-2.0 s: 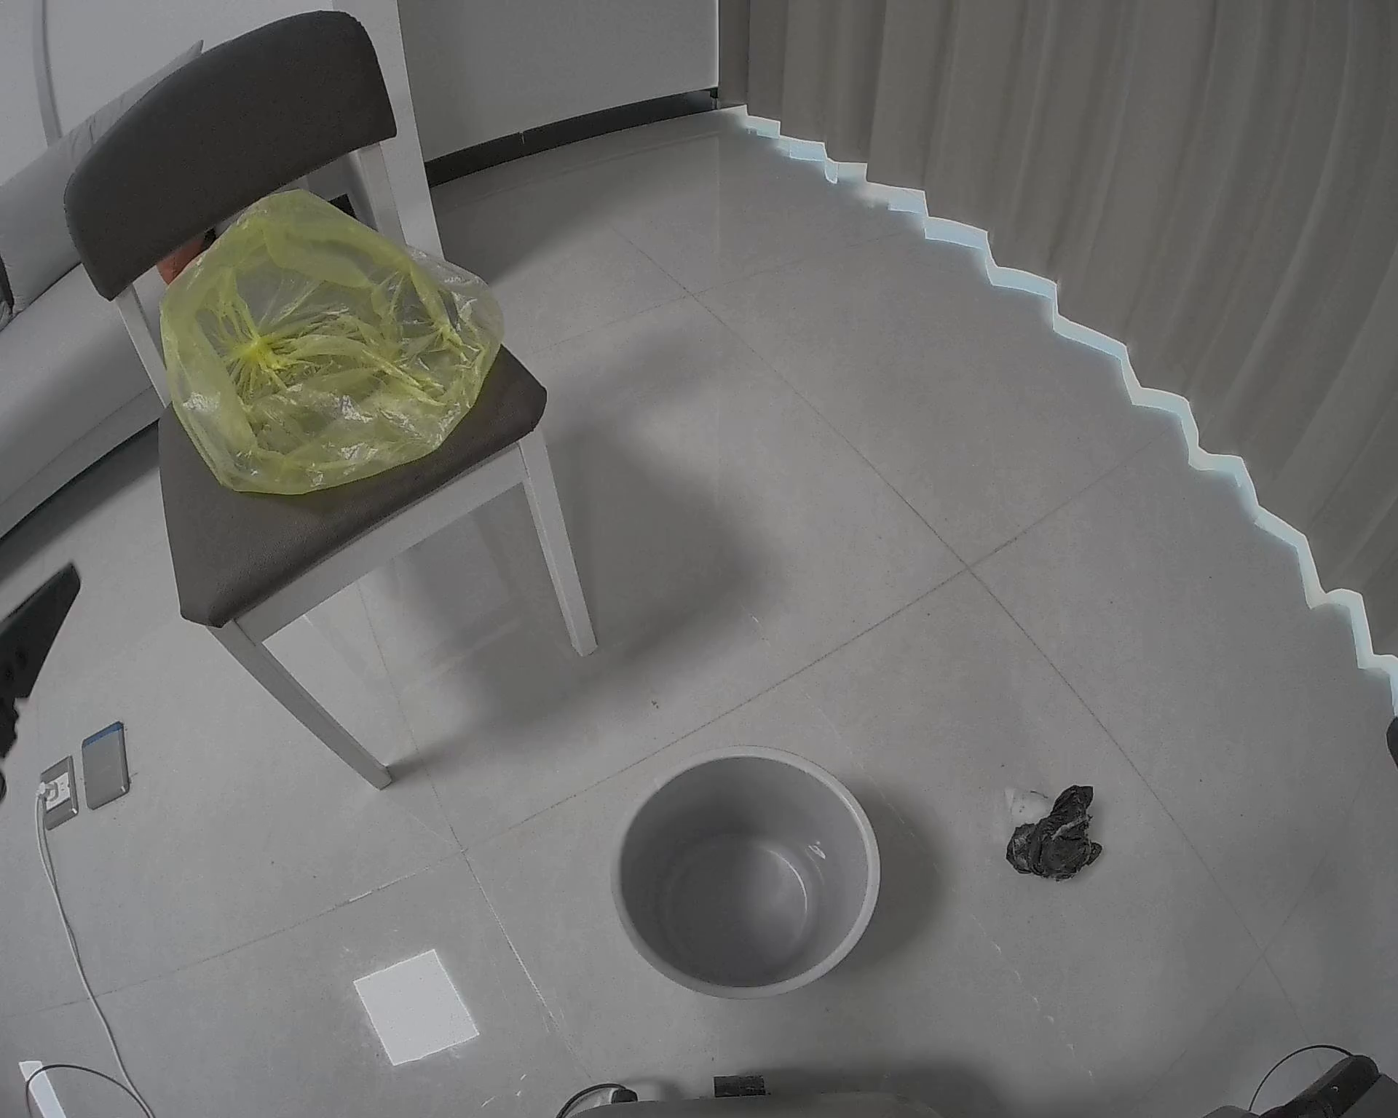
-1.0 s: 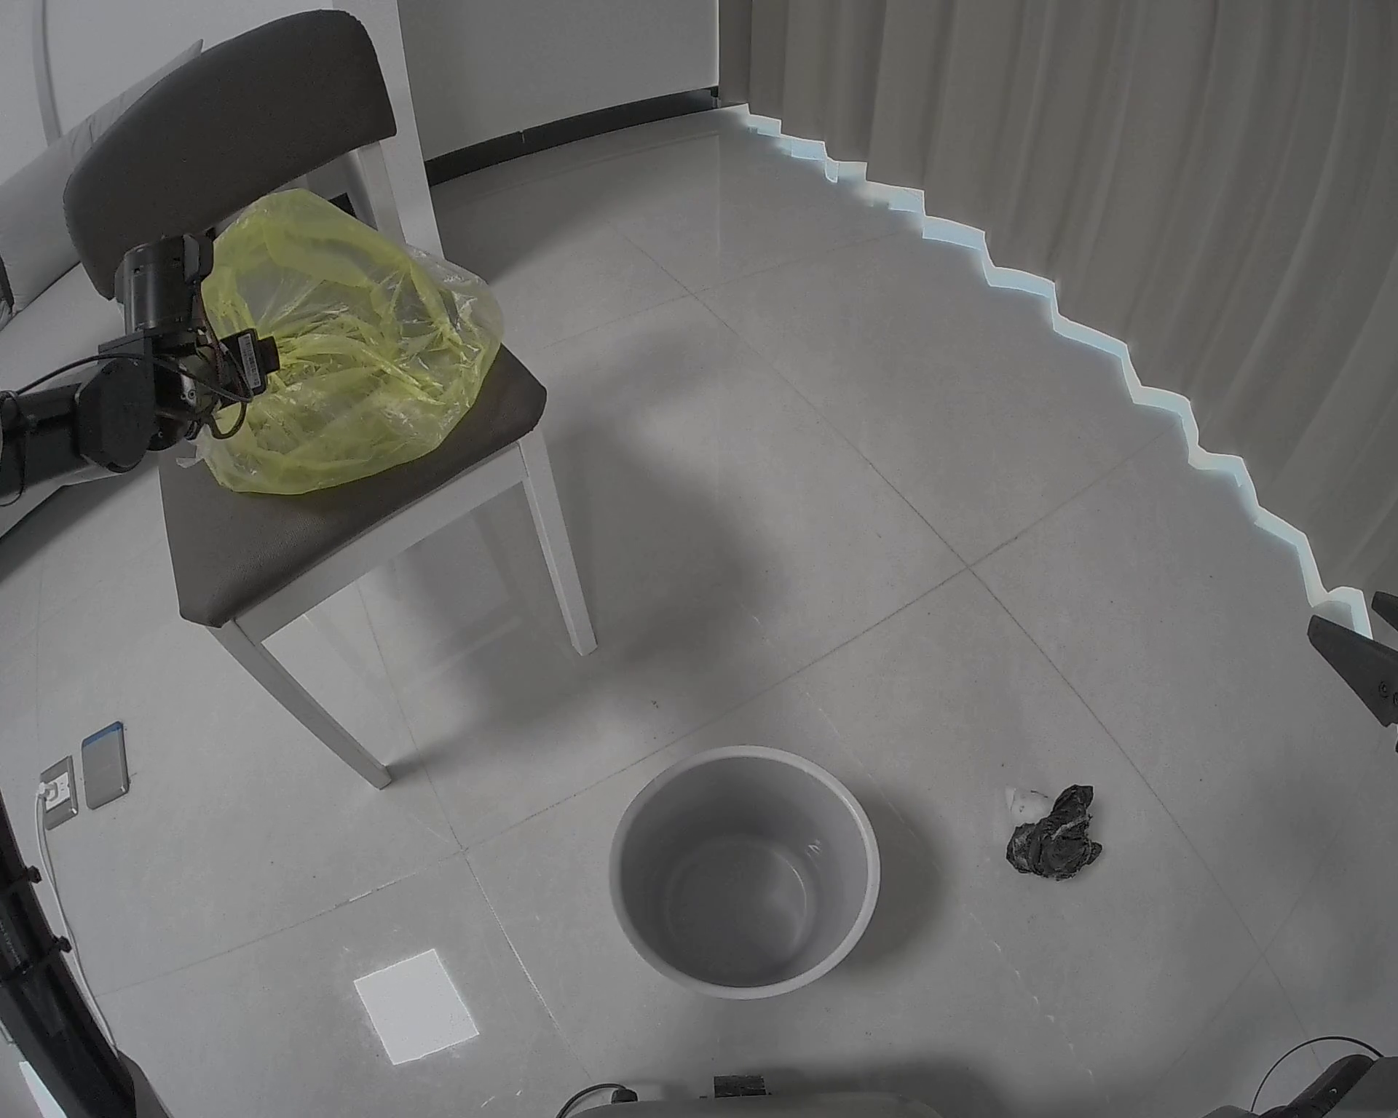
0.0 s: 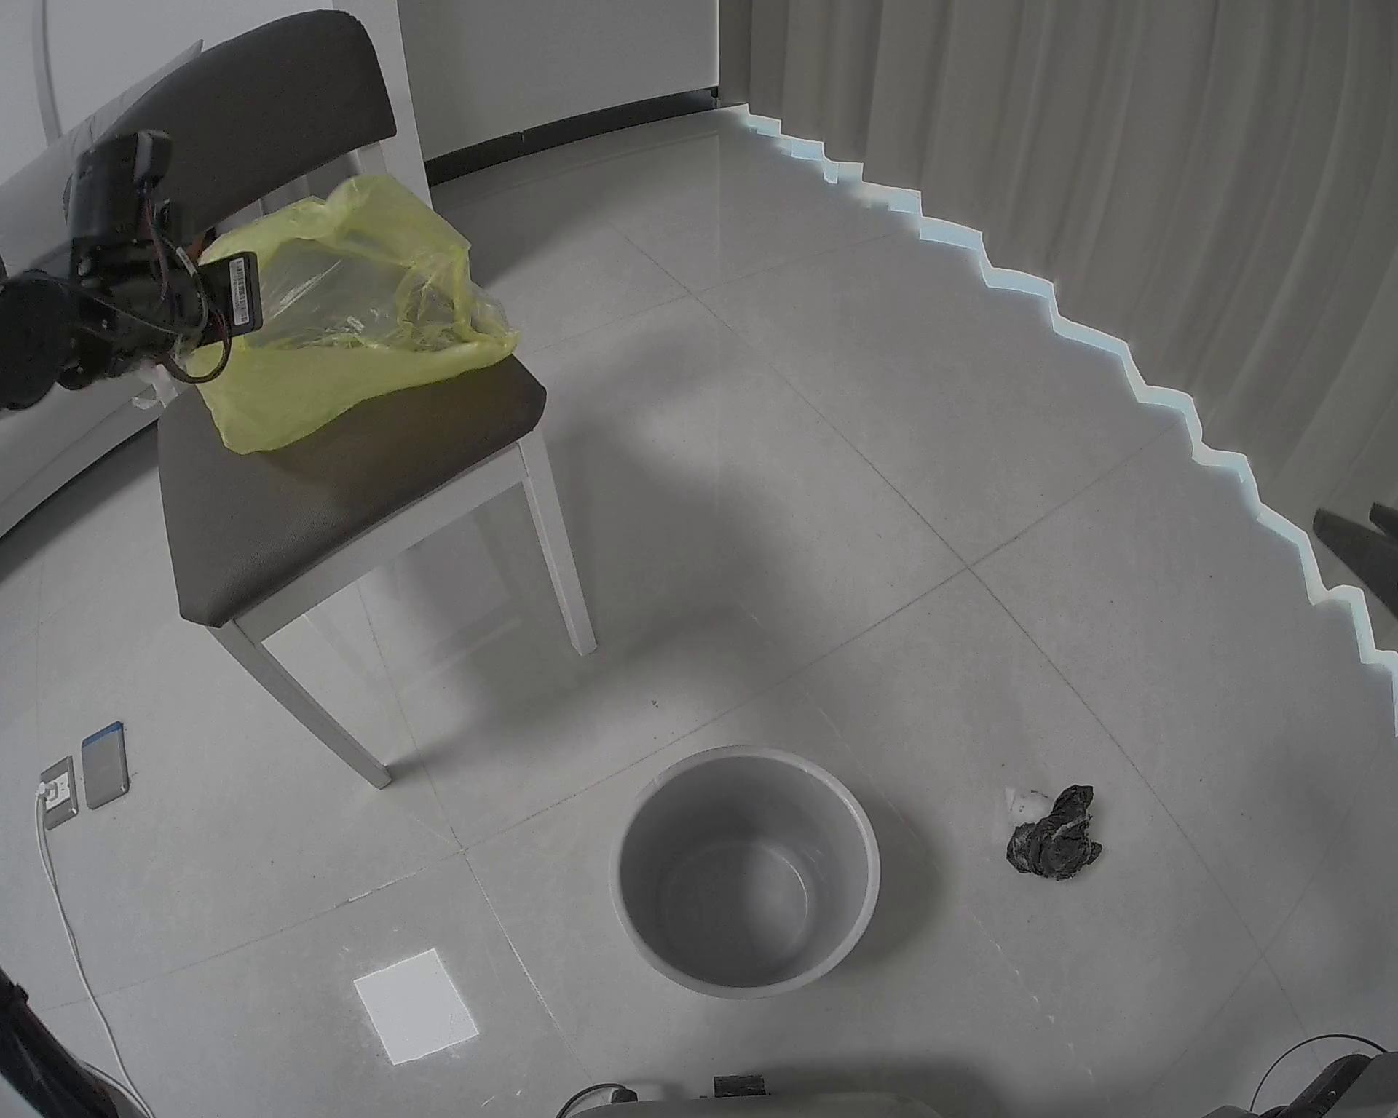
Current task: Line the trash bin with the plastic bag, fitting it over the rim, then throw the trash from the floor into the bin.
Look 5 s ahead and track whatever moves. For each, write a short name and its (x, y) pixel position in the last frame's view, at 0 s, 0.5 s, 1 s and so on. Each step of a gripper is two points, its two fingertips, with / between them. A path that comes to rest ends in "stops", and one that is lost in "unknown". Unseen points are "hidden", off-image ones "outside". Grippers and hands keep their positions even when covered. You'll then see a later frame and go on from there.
yellow plastic bag: (341, 312) (415, 349) (539, 332) (618, 341) (696, 350) (752, 357) (761, 372) (743, 524) (743, 775) (754, 856) (756, 854)
robot's left gripper: (240, 310)/(245, 308) (268, 189)/(275, 189) (310, 146)/(317, 145) (421, 64)/(429, 63) (494, 20)/(504, 18) outside (600, 33)/(611, 31) (552, 329)/(563, 326) (501, 711)/(509, 711) (546, 786)/(552, 786) (624, 802)/(629, 801)
robot's right gripper: (1321, 517)/(1374, 513) (1254, 353)/(1306, 369) (1202, 276)/(1269, 307) (1069, 281)/(1150, 314) (927, 339)/(1028, 361) (866, 449)/(976, 447) (925, 448)/(930, 447) (961, 573)/(966, 572) (967, 687)/(972, 685) (911, 797)/(916, 795) (904, 818)/(908, 816)

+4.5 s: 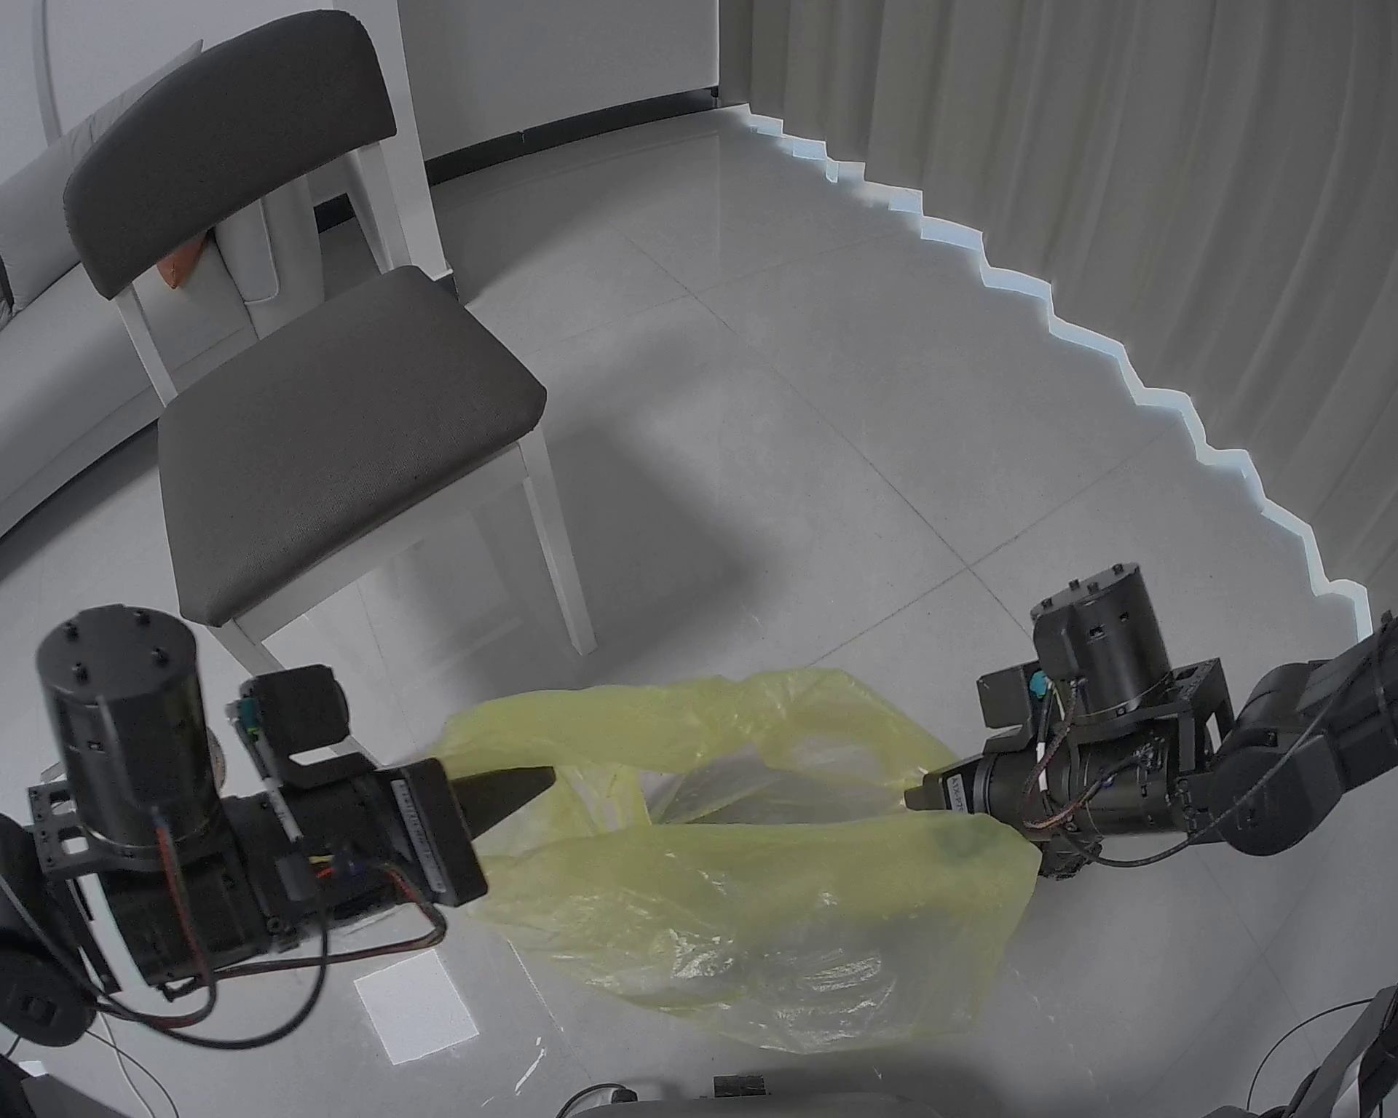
robot's left gripper: (546, 786)/(552, 786) (624, 802)/(629, 801) (629, 827)/(634, 826) (626, 870)/(631, 869) (635, 823)/(640, 822) (623, 844)/(627, 843) (620, 828)/(625, 827) (612, 827)/(616, 826) (556, 836)/(644, 815) stops
robot's right gripper: (911, 797)/(916, 795) (904, 818)/(908, 816) (867, 802)/(871, 801) (873, 823)/(877, 822) (871, 776)/(875, 775) (868, 798)/(872, 797) (859, 790)/(946, 766) (824, 807)/(921, 762) (733, 937)/(827, 865) (691, 994)/(775, 912) (691, 979)/(763, 906)

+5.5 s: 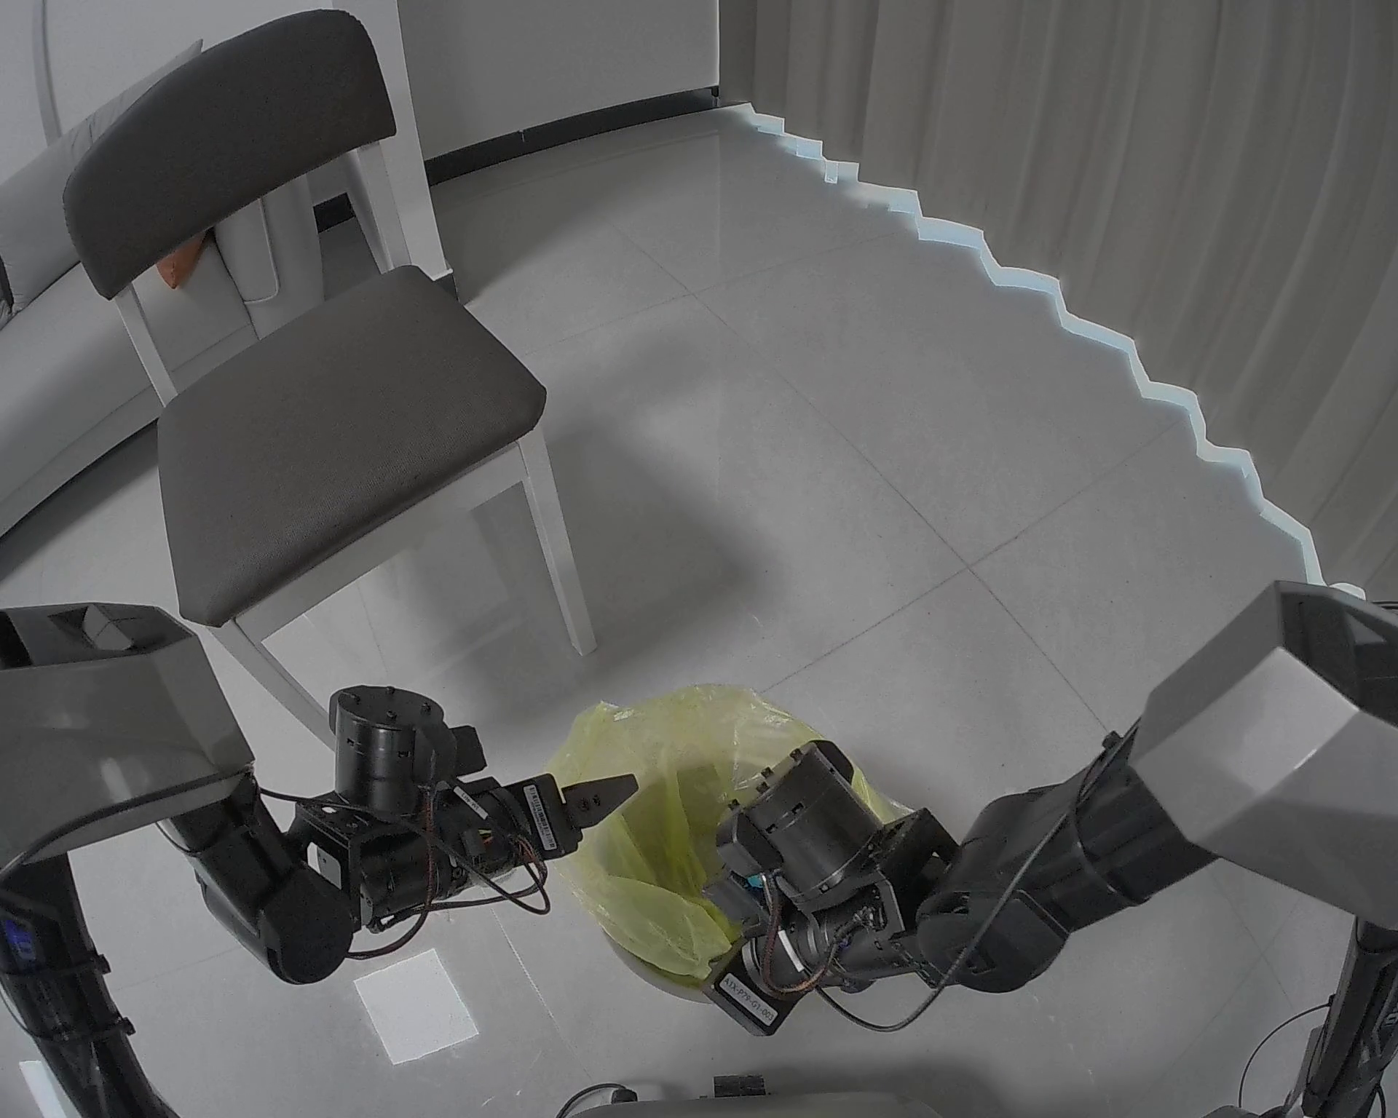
yellow plastic bag: (732, 838) (738, 854) (734, 865) (731, 874) (728, 880) (727, 882) (727, 880) (725, 878) (725, 870) (727, 866) (731, 882)
robot's left gripper: (543, 815)/(634, 794) (529, 820)/(622, 800) (520, 820)/(612, 798) (522, 816)/(613, 794) (529, 814)/(622, 802) (534, 810)/(628, 824) (519, 780)/(605, 784) (516, 783)/(600, 779) (517, 772)/(601, 767) (524, 765)/(606, 757) (523, 789)/(603, 780)
robot's right gripper: (719, 964)/(723, 960) (712, 1006)/(715, 1001) (669, 1019)/(672, 1014) (689, 1025)/(704, 1009) (654, 1053)/(738, 955) (772, 864)/(866, 795) (777, 838)/(864, 778) (762, 833)/(846, 778) (816, 779)/(820, 777) (837, 759)/(841, 756) (839, 790)/(842, 788)

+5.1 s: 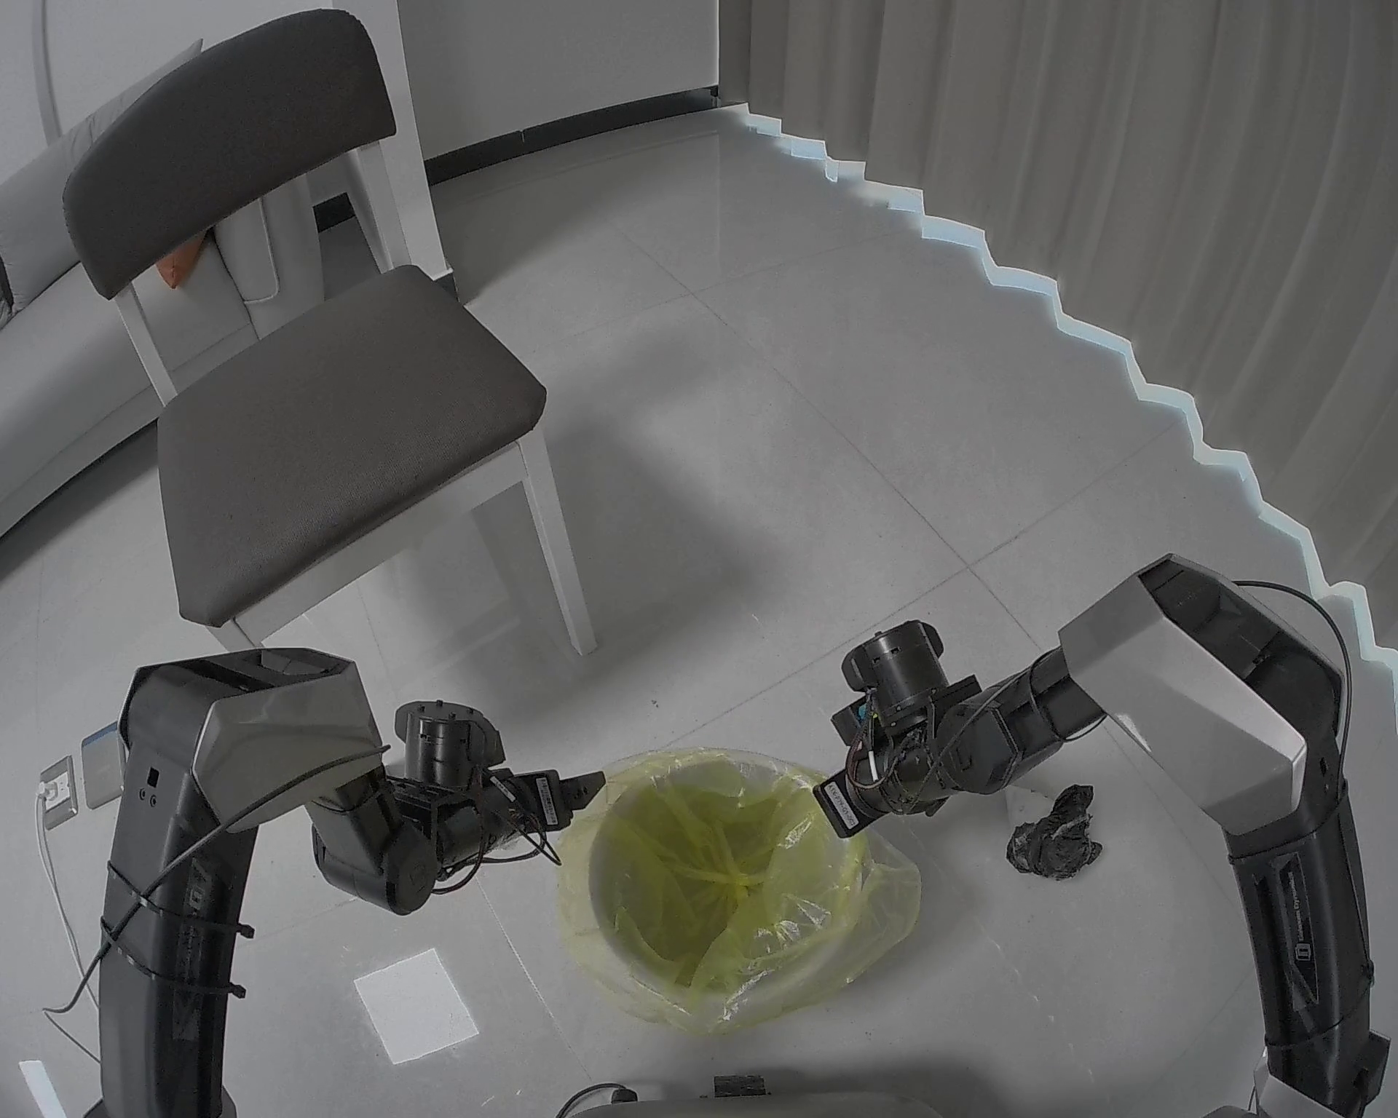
yellow plastic bag: (732, 887) (712, 908) (723, 901) (727, 897) (727, 897) (728, 897) (731, 894) (734, 893) (737, 893) (741, 893) (739, 880)
robot's left gripper: (524, 794)/(603, 785) (511, 794)/(590, 780) (512, 780)/(591, 763) (495, 773)/(575, 756) (489, 766)/(570, 751) (484, 778)/(565, 763) (483, 779)/(564, 764) (480, 775)/(561, 760) (471, 779)/(552, 766) (468, 785)/(549, 774) (472, 797)/(552, 789)
robot's right gripper: (839, 796)/(843, 794) (820, 819)/(887, 776) (871, 776)/(952, 720) (840, 897)/(920, 821) (827, 968)/(901, 887) (860, 955)/(930, 880) (866, 934)/(932, 862) (892, 927)/(958, 852) (985, 883)/(1055, 814) (1036, 812)/(1101, 754) (1031, 766)/(1091, 720)

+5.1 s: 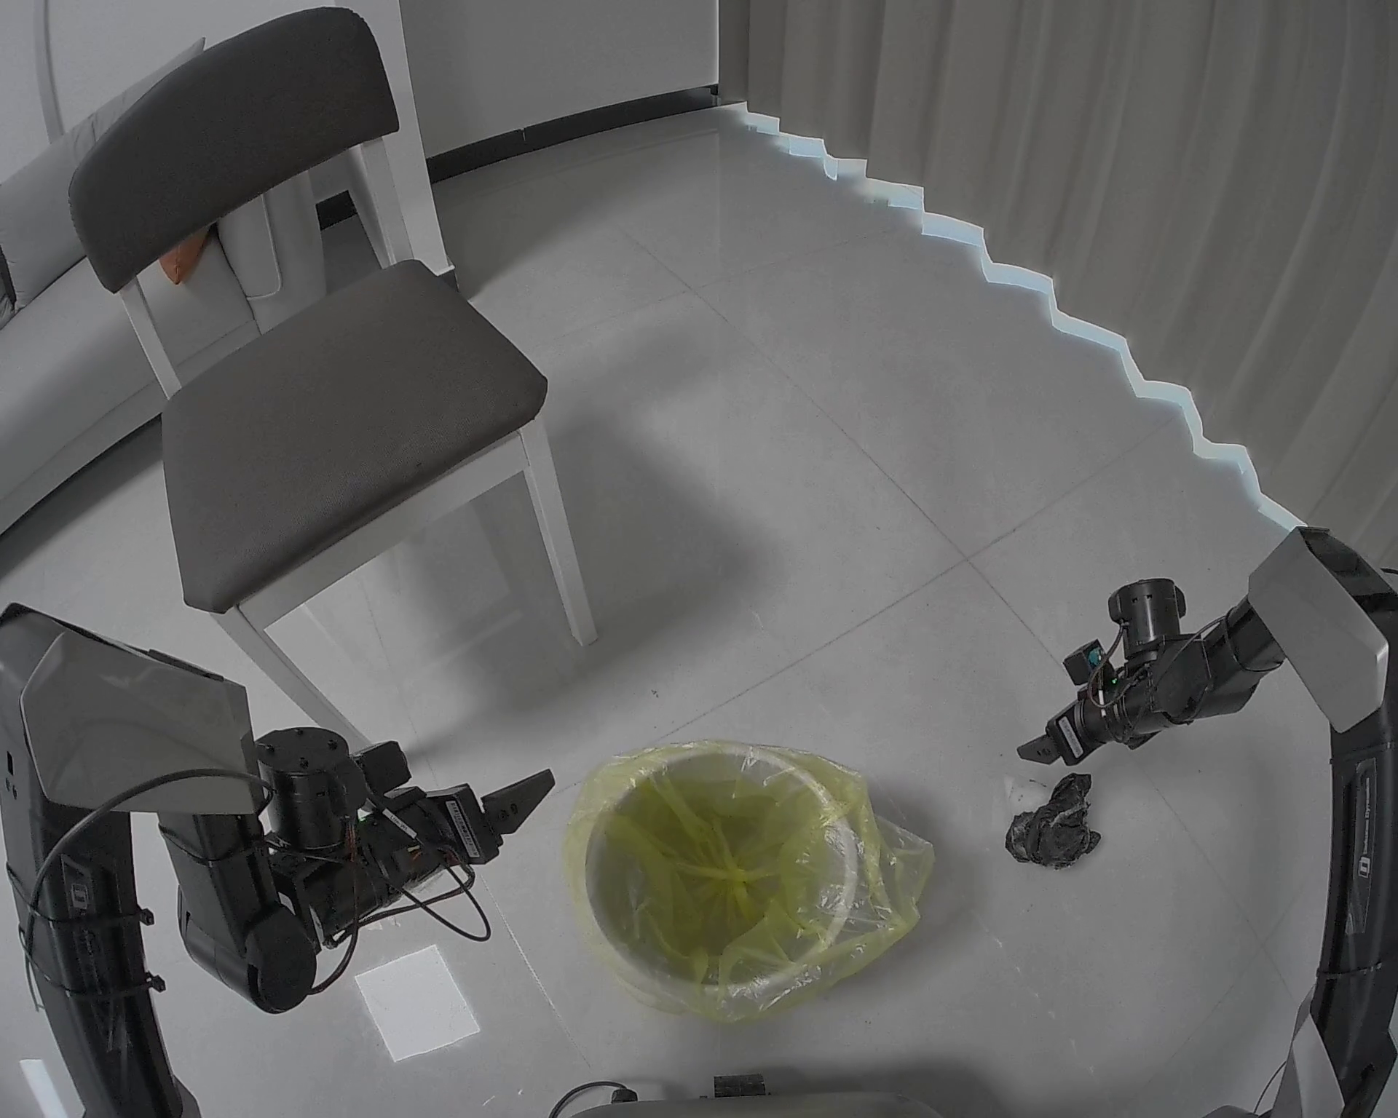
crumpled black and white trash: (1051, 821) (1048, 812) (1049, 814) (1051, 818) (1051, 821) (1052, 820) (1055, 820) (1055, 802) (1016, 767) (933, 745) (866, 802)
robot's left gripper: (472, 795)/(553, 787) (480, 794)/(561, 785) (488, 806)/(572, 798) (497, 811)/(582, 805) (498, 809)/(583, 802) (498, 807)/(583, 801) (500, 811)/(585, 805) (496, 807)/(582, 801) (483, 790)/(570, 783) (468, 792)/(556, 783) (464, 784)/(553, 775)
robot's right gripper: (1024, 752)/(1084, 708) (1009, 732)/(1068, 696) (1048, 805)/(1101, 766) (1055, 808)/(1106, 768) (1065, 804)/(1092, 783) (1081, 791)/(1083, 790) (1086, 790)/(1088, 788) (1092, 781)/(1095, 778) (1073, 708)/(1076, 704) (989, 695)/(992, 690) (836, 735)/(838, 728)

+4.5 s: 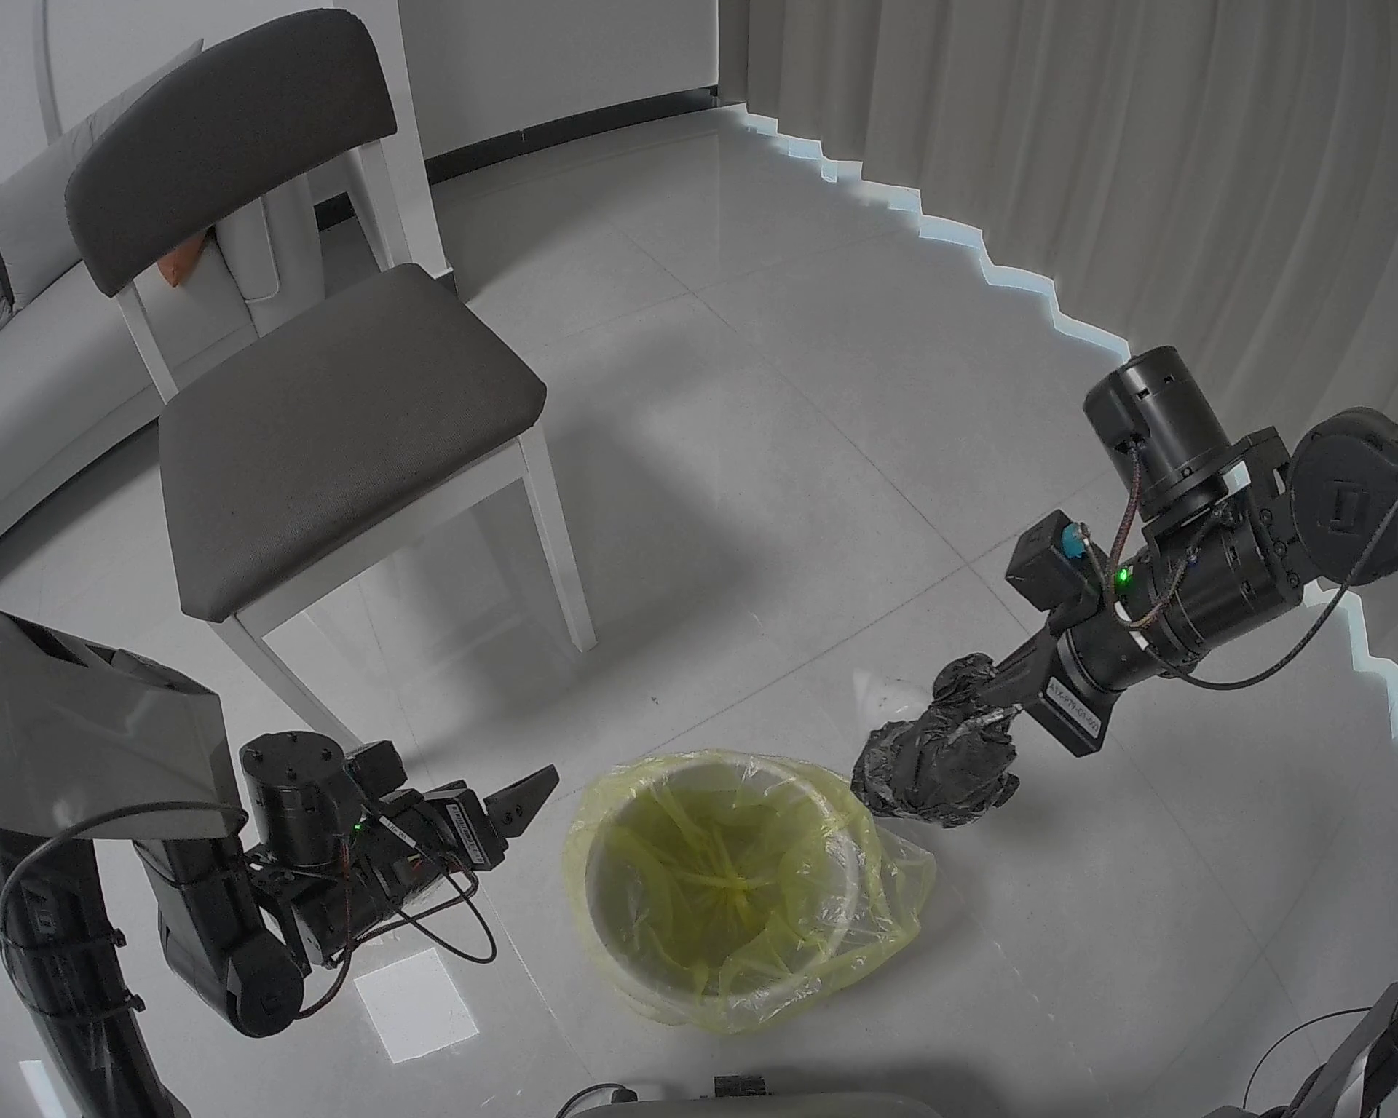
crumpled black and white trash: (933, 745) (866, 802) (800, 860) (747, 906) (747, 906) (747, 906) (746, 904) (746, 902) stops
robot's left gripper: (468, 792)/(556, 783) (464, 784)/(553, 775) (464, 776)/(552, 764) (463, 788)/(551, 777) (488, 791)/(576, 781) (483, 800)/(571, 789) (479, 807)/(566, 796) (479, 808)/(566, 797) (481, 813)/(568, 801) stops
robot's right gripper: (989, 695)/(992, 690) (836, 735)/(838, 728) (769, 815)/(775, 797) (759, 883)/(807, 758) (903, 835)/(955, 739) (910, 898)/(954, 808) (885, 949)/(923, 858) (872, 954)/(905, 866) (900, 894)/(902, 890) (898, 871)/(899, 867) (877, 849)/(879, 846)

